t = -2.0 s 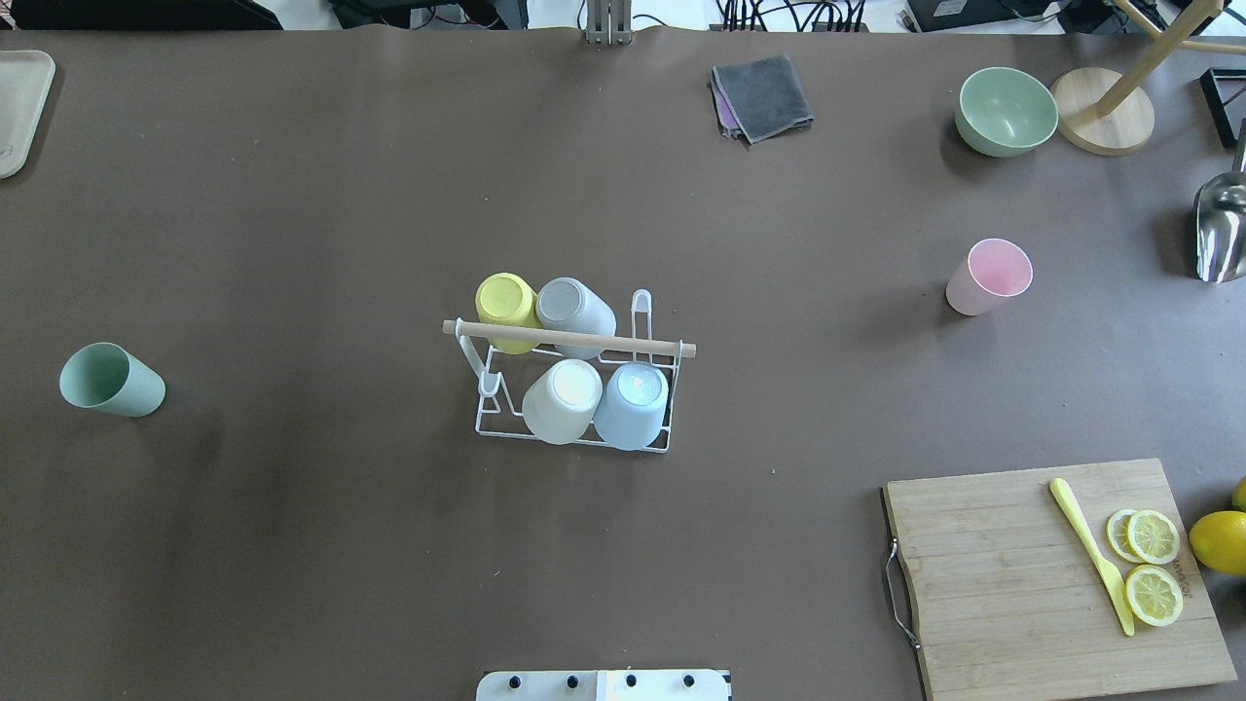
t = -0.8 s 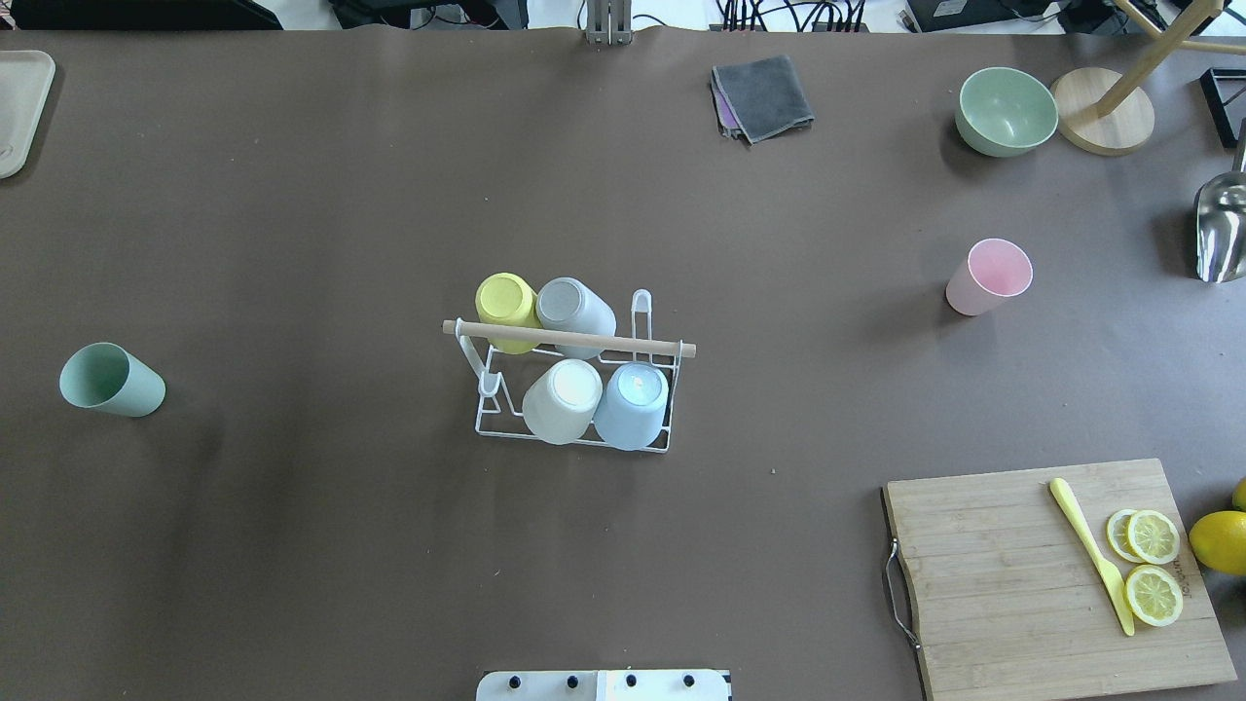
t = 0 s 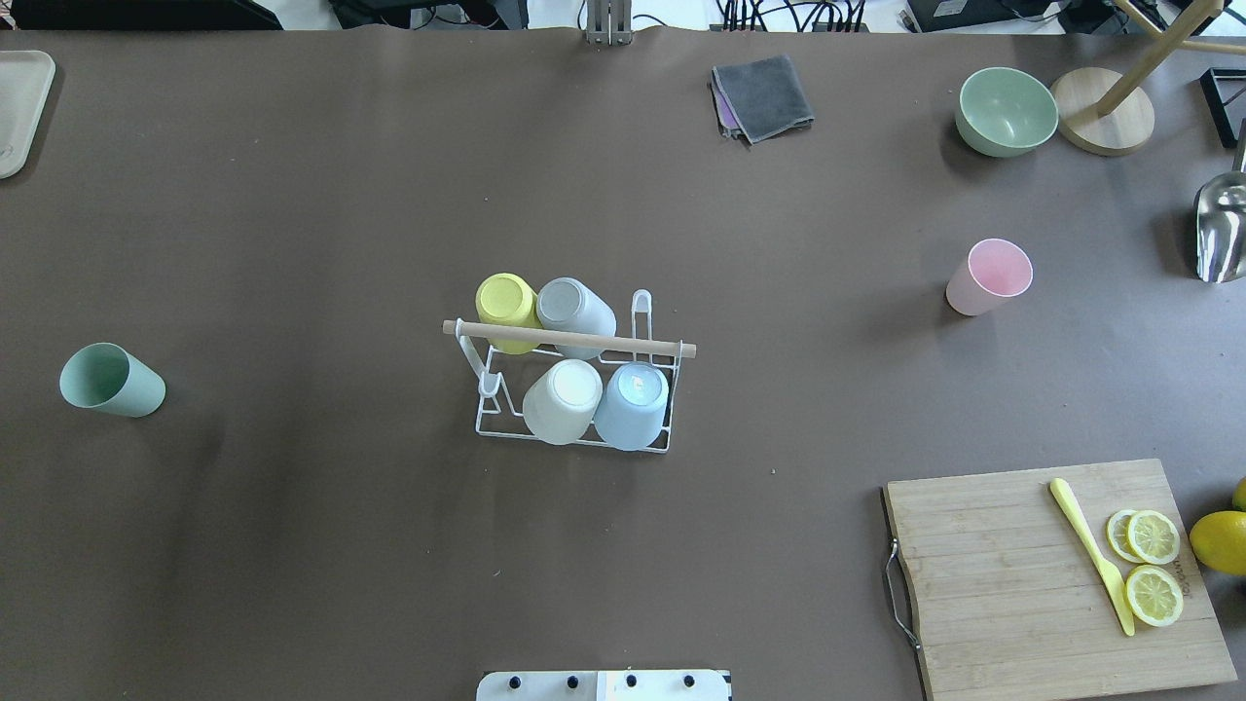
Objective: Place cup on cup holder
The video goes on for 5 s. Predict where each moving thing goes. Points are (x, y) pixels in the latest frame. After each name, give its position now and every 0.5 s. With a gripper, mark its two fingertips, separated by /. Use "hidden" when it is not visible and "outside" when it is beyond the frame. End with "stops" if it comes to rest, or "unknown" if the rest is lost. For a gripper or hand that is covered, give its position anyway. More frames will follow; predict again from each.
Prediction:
robot's left gripper: outside outside outside outside outside outside outside/(69, 230) (33, 224)/(105, 247) (68, 267)/(136, 291) (79, 294)/(147, 314) (89, 323)/(157, 339)
robot's right gripper: outside outside (1243, 232)/outside (1214, 266)/outside (1165, 226)/(1207, 145) (1117, 206)/(1124, 128) (1030, 242)/(1022, 173) (974, 273)/(959, 207) (955, 294)/(937, 231) (959, 302)/(943, 239) (959, 314)/(946, 251)

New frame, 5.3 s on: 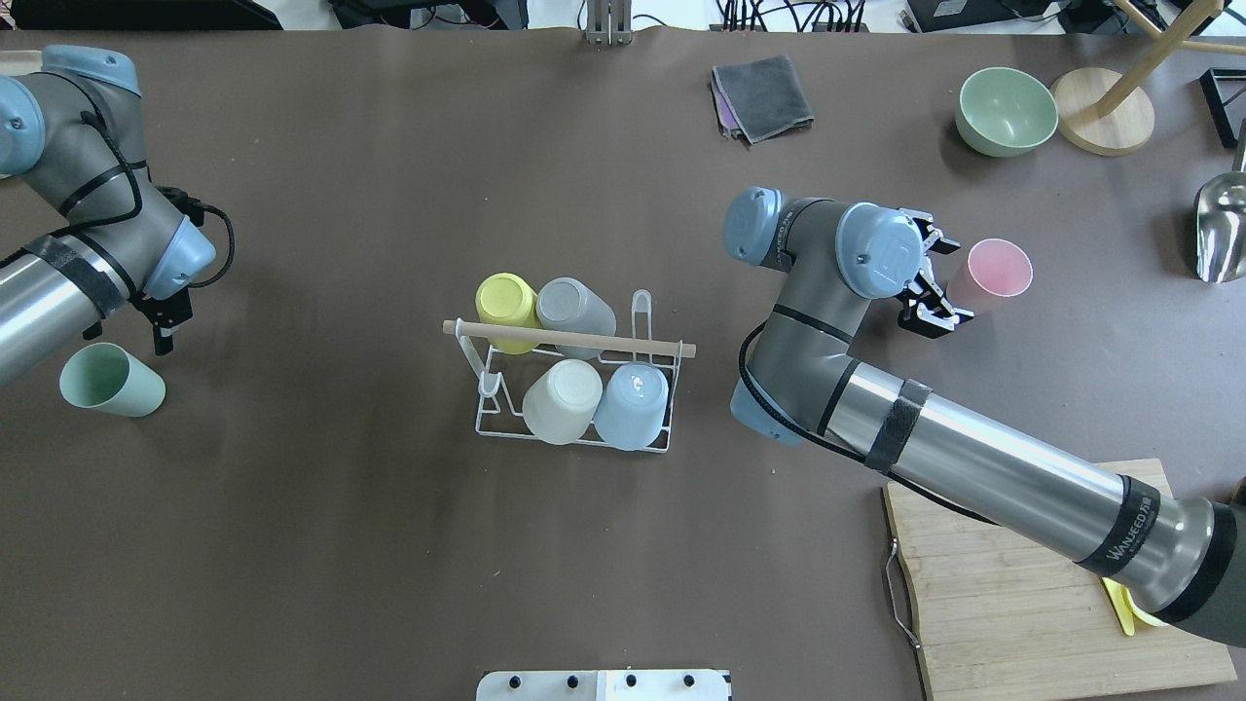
mint green cup: (113, 382) (113, 382) (113, 382) (113, 382) (111, 383) (100, 385) (47, 336) hidden hidden hidden (146, 156)
robot's left gripper: (94, 340)/(161, 356) (99, 361)/(164, 378) (96, 383)/(158, 400) (93, 383)/(155, 400) (96, 388)/(146, 403) (81, 388)/(125, 405) (26, 345)/(71, 364) outside outside (6, 219)/(65, 252) (136, 142)/(186, 179)
robot's right gripper: (959, 322)/(945, 259) (964, 327)/(950, 265) (966, 327)/(952, 265) (965, 325)/(950, 263) (970, 322)/(955, 260) (979, 320)/(964, 259) (984, 322)/(969, 261) (987, 323)/(972, 262) (988, 327)/(973, 266) (987, 329)/(972, 270) (990, 317)/(979, 271)

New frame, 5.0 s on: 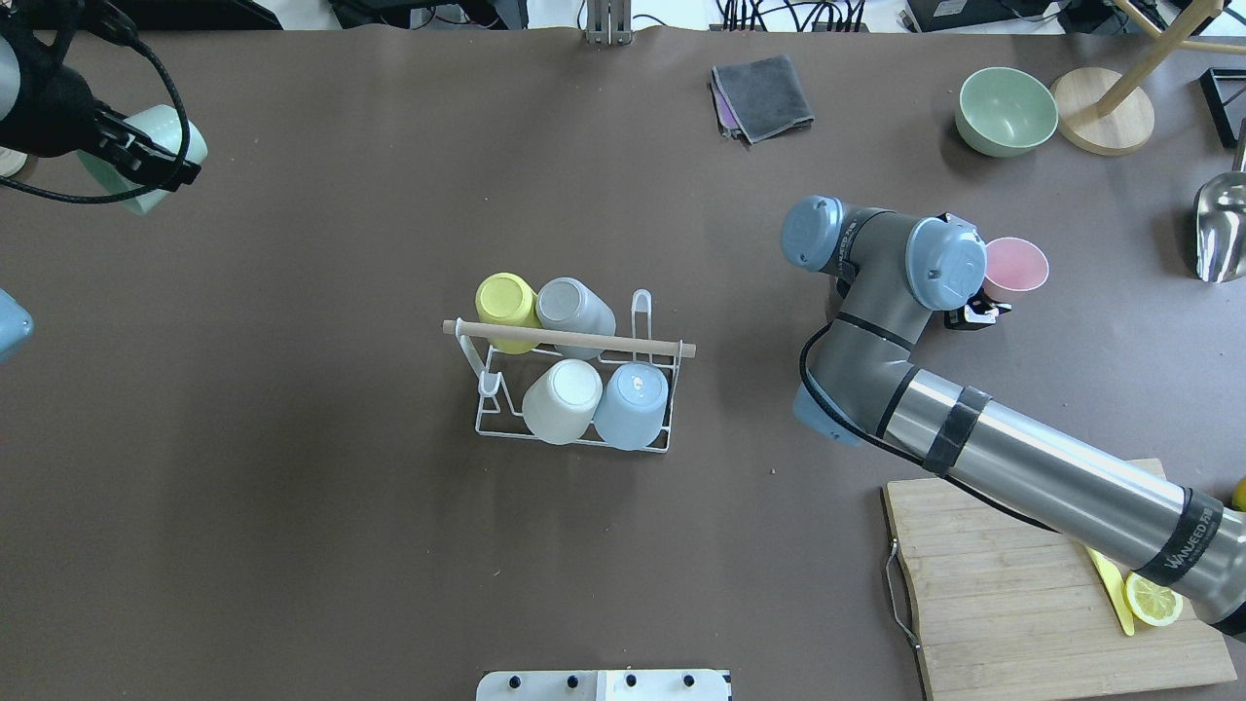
mint green cup: (146, 156) (200, 126) (251, 100) (253, 166) (298, 227) (346, 288) (364, 328) (334, 339) (351, 359) (380, 380) (388, 397)
pink cup: (1003, 273) (1062, 239) (1119, 206) hidden hidden (909, 164) (859, 168) (819, 162) (788, 158) (764, 156) (766, 139)
robot's left gripper: (142, 136)/(192, 173) (206, 93)/(255, 131) (253, 74)/(302, 109) (251, 131)/(304, 164) (275, 163)/(331, 190) (325, 229)/(384, 252) (347, 294)/(406, 317) (305, 300)/(365, 324) (347, 318)/(411, 348) (359, 336)/(423, 368) (359, 342)/(423, 373)
robot's right gripper: (993, 314)/(982, 268) (1035, 275)/(1032, 226) (1081, 245)/(1095, 194) (1026, 218)/(1060, 173) (959, 170)/(1001, 135) (887, 167)/(936, 139) (812, 177)/(859, 158) (764, 164)/(809, 147) (733, 156)/(774, 137) (718, 160)/(757, 140) (716, 144)/(754, 119)

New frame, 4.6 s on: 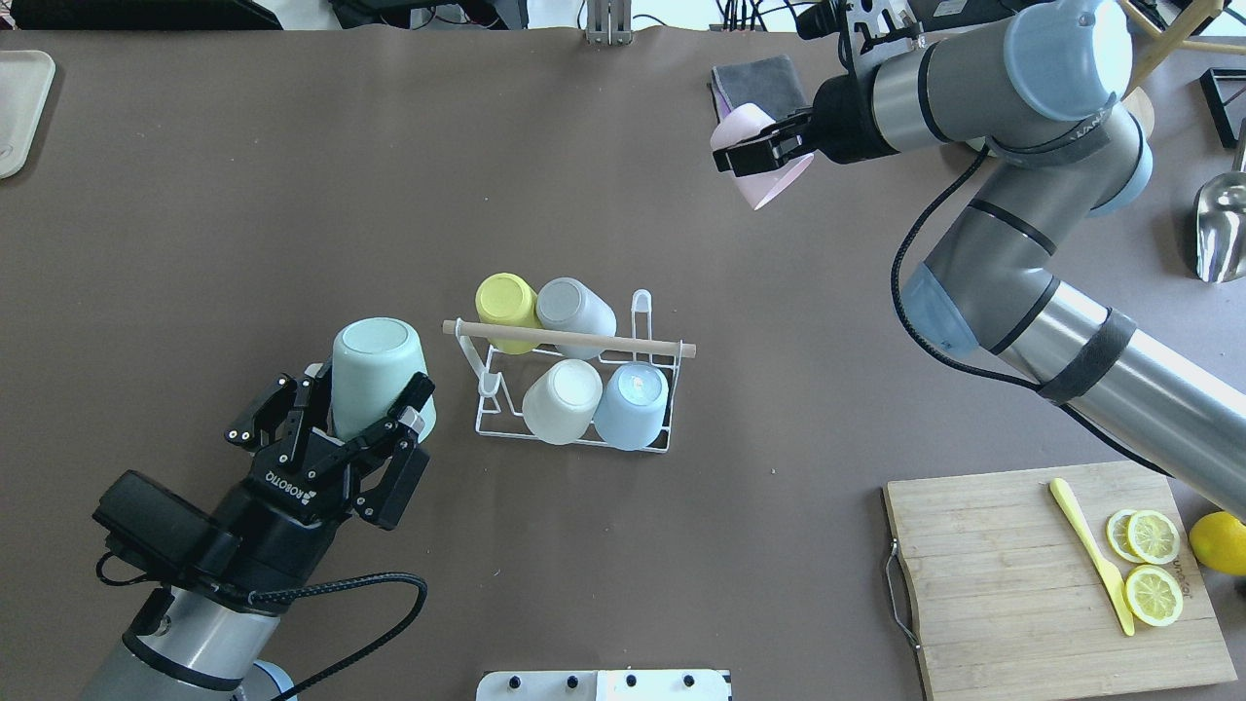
mint green cup: (382, 384) (390, 401) (405, 432) (419, 434) (433, 406) (445, 373) (457, 332) (465, 323) (472, 320) (476, 325) (477, 334)
pink cup: (761, 156) (768, 133) (767, 111) (753, 122) (704, 169) (665, 220) (641, 234) (634, 243) (632, 252) (628, 260) (625, 270)
robot's left gripper: (359, 339)/(423, 371) (365, 352)/(428, 383) (386, 389)/(446, 423) (405, 389)/(462, 430) (428, 371)/(479, 415) (437, 337)/(487, 376) (447, 295)/(499, 331) (455, 277)/(507, 312) (462, 284)/(514, 318) (465, 288)/(516, 323) (467, 303)/(517, 337)
robot's right gripper: (715, 160)/(754, 139) (722, 141)/(759, 114) (726, 122)/(760, 89) (716, 134)/(745, 91) (667, 174)/(694, 124) (625, 234)/(649, 182) (601, 254)/(624, 204) (585, 276)/(605, 226) (598, 281)/(617, 230) (590, 268)/(610, 218) (587, 290)/(606, 238)

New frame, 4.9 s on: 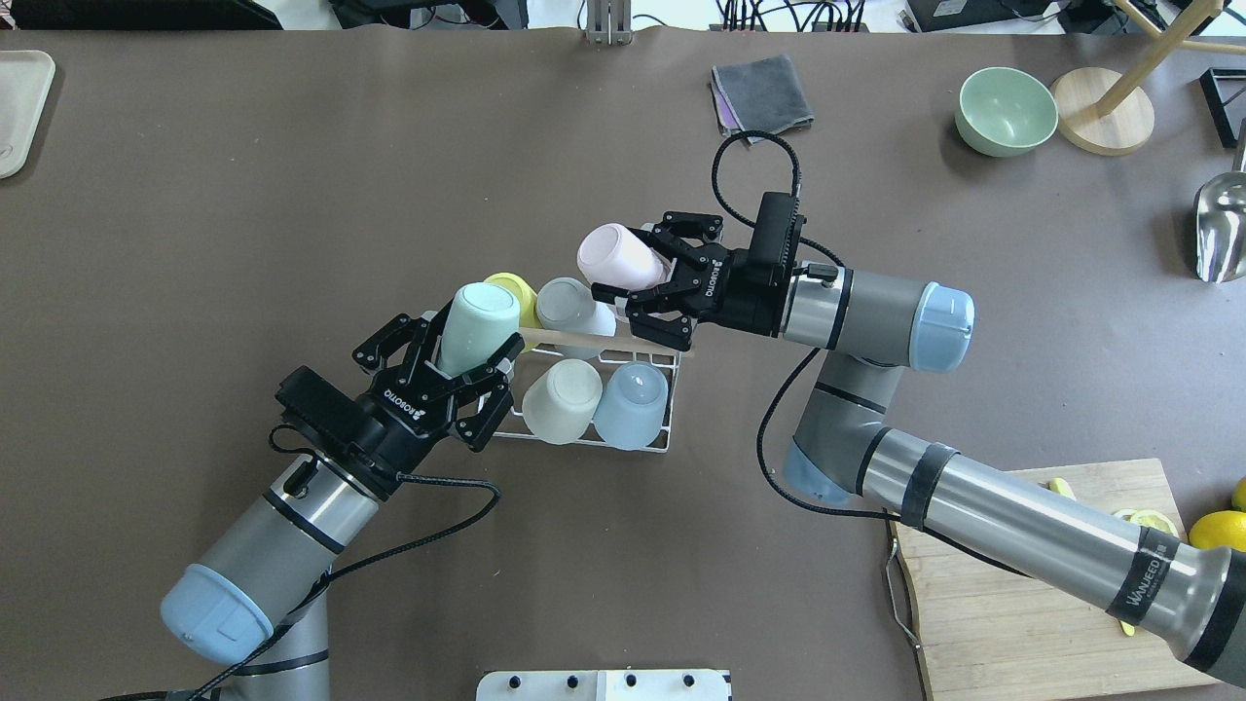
mint green cup: (477, 333) (477, 336) (475, 338) (471, 337) (476, 354) (480, 373) (485, 389) stops
pink cup: (625, 267) (627, 282) (630, 294) (633, 300) (637, 308) (641, 316) stops
robot's left gripper: (466, 300)/(517, 334) (468, 307)/(518, 342) (464, 308)/(514, 342) (458, 306)/(510, 341) (444, 303)/(513, 350) (431, 271)/(503, 317) (354, 126)/(437, 172) outside/(330, 15) outside/(262, 36) (18, 117)/(110, 154) outside
robot's right gripper: (589, 284)/(608, 232) (588, 308)/(607, 255) (594, 317)/(613, 264) (601, 321)/(618, 269) (609, 326)/(633, 259) (616, 305)/(640, 238) (631, 241)/(657, 179) (692, 198)/(725, 153) (805, 161)/(855, 138) (987, 141)/(1056, 141) (1204, 212)/outside

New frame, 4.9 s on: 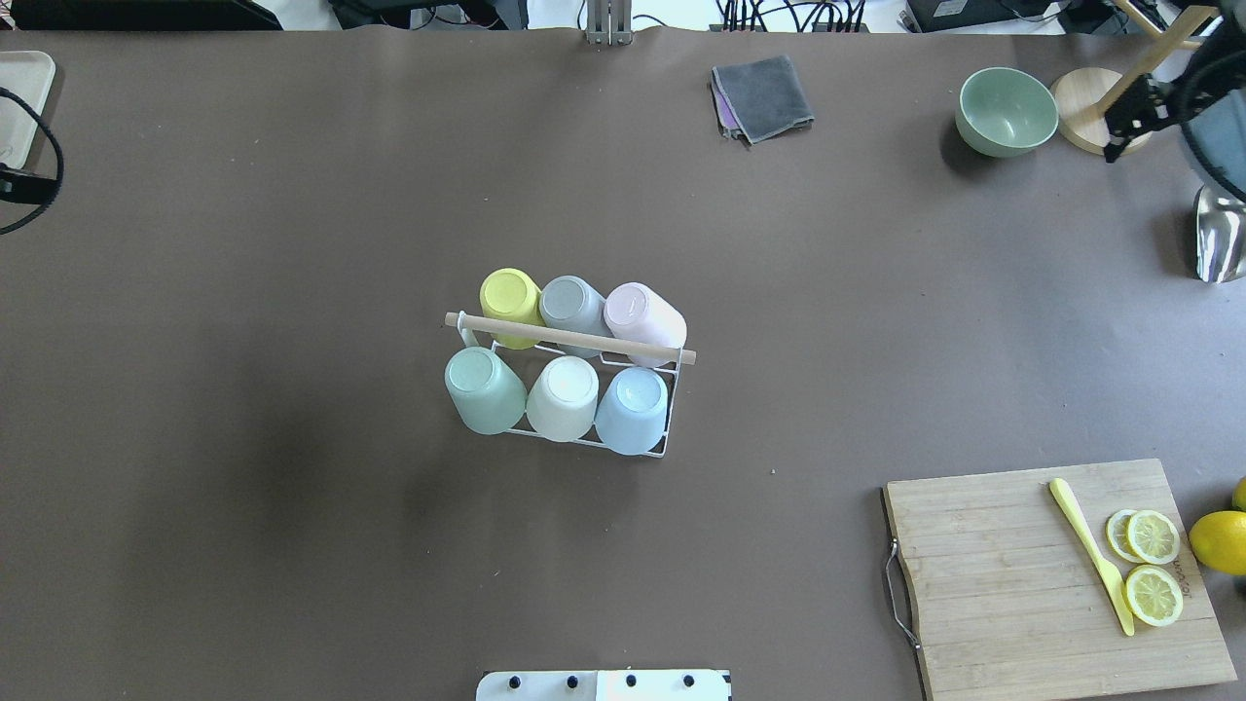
robot's left gripper: outside/(6, 205) outside outside outside outside outside outside outside stops
robot's right gripper: (1166, 192)/(1244, 200) outside outside outside outside outside stops

